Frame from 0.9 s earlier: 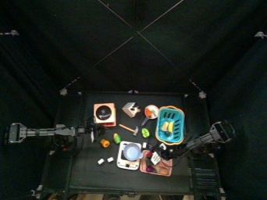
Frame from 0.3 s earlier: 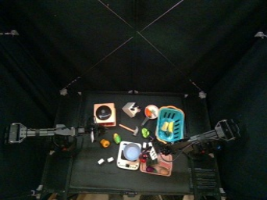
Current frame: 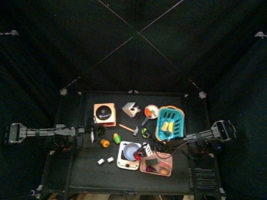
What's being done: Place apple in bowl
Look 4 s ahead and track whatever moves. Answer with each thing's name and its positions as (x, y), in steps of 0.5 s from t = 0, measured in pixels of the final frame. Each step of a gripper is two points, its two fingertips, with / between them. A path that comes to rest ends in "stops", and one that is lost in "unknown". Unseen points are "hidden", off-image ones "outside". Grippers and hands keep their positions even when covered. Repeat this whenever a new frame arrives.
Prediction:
red apple: (137, 155) (141, 144) (145, 144) (140, 145) (136, 147) (133, 151) (132, 155) stops
right gripper: (134, 154)/(139, 157) (138, 143)/(143, 146) (142, 143)/(147, 146) (137, 145)/(143, 147) (132, 146)/(138, 148) (129, 150)/(136, 151) (128, 153)/(135, 154) stops

